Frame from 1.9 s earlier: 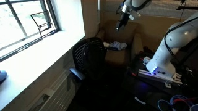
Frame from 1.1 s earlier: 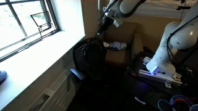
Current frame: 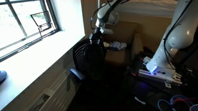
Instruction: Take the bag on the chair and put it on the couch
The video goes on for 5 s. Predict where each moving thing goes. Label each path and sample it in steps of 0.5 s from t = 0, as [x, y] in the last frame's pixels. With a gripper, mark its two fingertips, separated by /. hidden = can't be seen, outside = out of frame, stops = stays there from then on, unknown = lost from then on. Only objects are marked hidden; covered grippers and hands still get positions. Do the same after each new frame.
black backpack: [94, 61] [94, 61] [94, 61] [94, 61] [94, 61] [94, 61] [94, 60] [94, 60] [96, 52] [96, 39] [102, 28]
gripper: [98, 43]/[91, 44] [97, 45]/[90, 45] [94, 51]/[86, 50] [92, 46]/[84, 43] [92, 46]/[85, 43] [93, 47]/[86, 44] [91, 47]/[88, 46] [89, 46]/[88, 46] [93, 35]/[93, 35] [95, 16]/[94, 16] outside

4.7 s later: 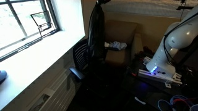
black backpack: [96, 31] [106, 26] [116, 20] [126, 15] [127, 23] [127, 30] [123, 34] [124, 42] [124, 40] [125, 39] [126, 37]
gripper: [98, 7]/[97, 6] outside outside outside outside [126, 18]/[126, 17] [125, 20]/[125, 19] [128, 31]/[128, 31] [129, 28]/[129, 28] [128, 26]/[128, 26] [131, 20]/[131, 20]

